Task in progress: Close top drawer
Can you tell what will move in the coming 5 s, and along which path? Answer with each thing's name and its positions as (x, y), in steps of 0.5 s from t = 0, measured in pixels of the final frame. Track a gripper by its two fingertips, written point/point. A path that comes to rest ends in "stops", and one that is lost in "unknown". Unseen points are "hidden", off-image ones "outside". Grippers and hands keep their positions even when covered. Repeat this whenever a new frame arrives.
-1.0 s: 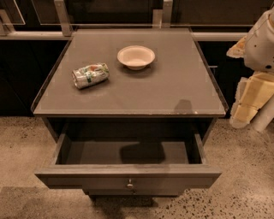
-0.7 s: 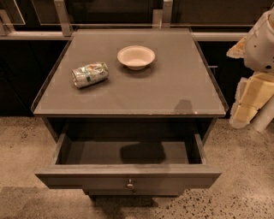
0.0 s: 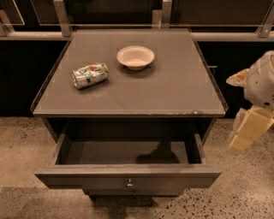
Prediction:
gray wooden drawer: (129, 157) (129, 157) (129, 157) (129, 157) (129, 157) (129, 157) (129, 157) (130, 153) (130, 150) (130, 148) (130, 146)
robot gripper with yellow fingers: (227, 81)/(233, 151) (225, 110)/(229, 178) (223, 126)/(226, 187) (218, 138)/(219, 174) (216, 152)/(216, 169) (211, 167)/(210, 174) (198, 186)/(198, 190) (194, 180)/(194, 184) (192, 175)/(192, 179) (188, 169)/(188, 173) (186, 167)/(186, 171)

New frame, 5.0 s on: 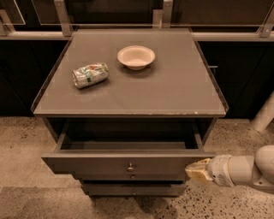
gray wooden drawer: (130, 146) (130, 142) (130, 136) (130, 135) (131, 133) stops
robot gripper with yellow fingers: (186, 167)/(186, 171) (182, 162)/(182, 165) (174, 153)/(175, 157) (173, 151)/(173, 154) (171, 148)/(172, 152) (169, 147)/(170, 150) (184, 150)/(185, 154) (203, 156)/(203, 160) (203, 155)/(203, 158) (209, 152)/(201, 162) (227, 142)/(197, 174)

